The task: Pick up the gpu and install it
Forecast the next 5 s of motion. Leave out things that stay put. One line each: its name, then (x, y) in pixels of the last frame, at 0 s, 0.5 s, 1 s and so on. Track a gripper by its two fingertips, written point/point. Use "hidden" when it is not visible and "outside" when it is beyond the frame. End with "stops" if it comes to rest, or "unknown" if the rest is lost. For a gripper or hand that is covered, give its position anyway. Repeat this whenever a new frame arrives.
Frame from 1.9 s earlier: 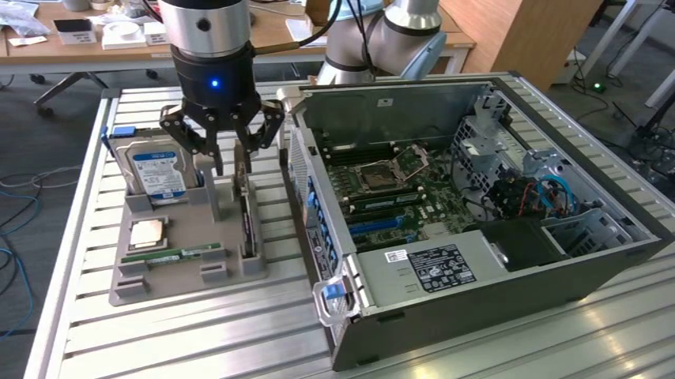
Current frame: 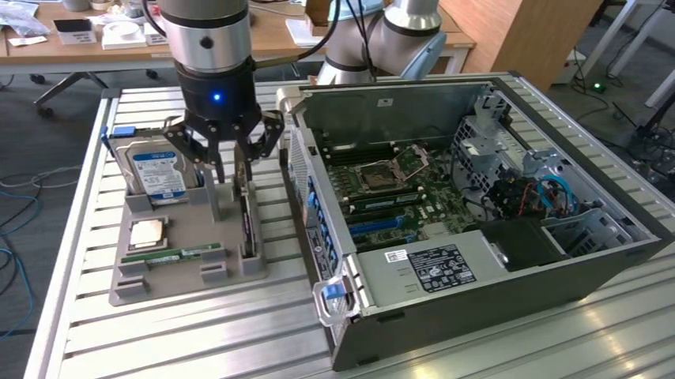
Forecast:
gripper: (250, 177)/(225, 179) (250, 178)/(225, 181) (250, 180)/(225, 182) (250, 181)/(226, 184) (250, 183)/(226, 185) (251, 185)/(226, 188) (251, 188)/(227, 191) (251, 190)/(227, 193) stops

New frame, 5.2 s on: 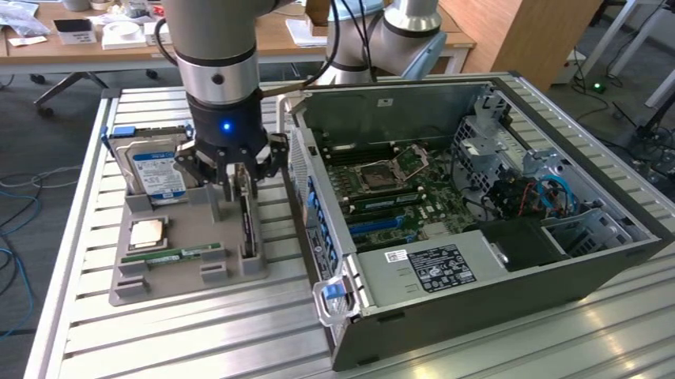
gripper: (255, 194)/(232, 197) (256, 200)/(233, 202) (256, 203)/(233, 206) (257, 207)/(234, 209) (257, 209)/(235, 212) stops

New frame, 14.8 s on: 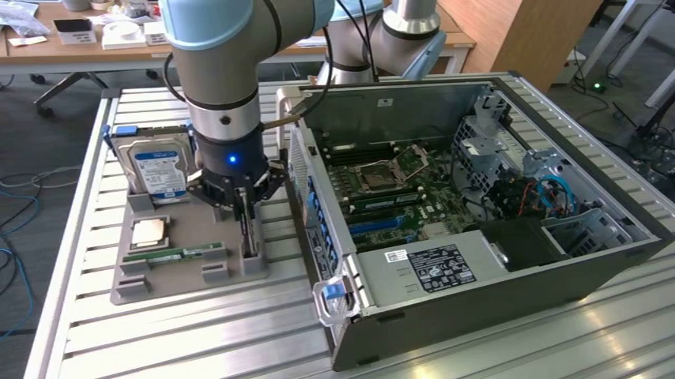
slim graphics card: (246, 221) (245, 218) (244, 212) (243, 204) (242, 196) (241, 187) (239, 179) (237, 167) (237, 158) (236, 149) (235, 141)
gripper: (252, 214)/(241, 216) (251, 212)/(241, 213) (251, 207)/(240, 208) (250, 200)/(239, 201) (249, 190)/(237, 192) (247, 179)/(235, 181) (246, 168)/(233, 169) (244, 156)/(231, 157) (243, 146)/(230, 147) (242, 138)/(229, 140) (241, 131)/(227, 132)

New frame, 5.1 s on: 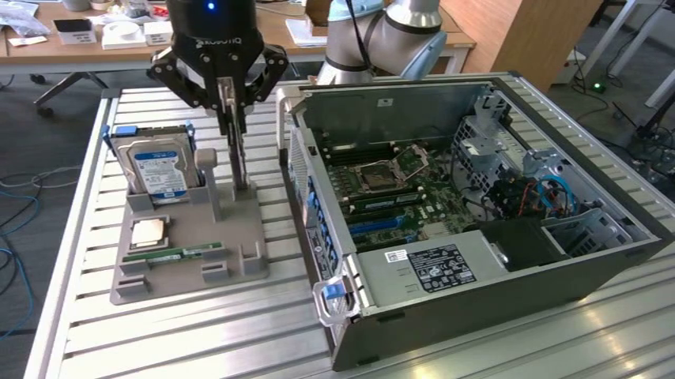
slim graphics card: (235, 140) (235, 139) (235, 137) (234, 135) (234, 130) (233, 127) stops
gripper: (241, 130)/(227, 131) (241, 129)/(227, 130) (241, 129)/(227, 130) (240, 125)/(226, 127) (240, 120)/(226, 122) (240, 119)/(225, 120) (240, 119)/(225, 120) stops

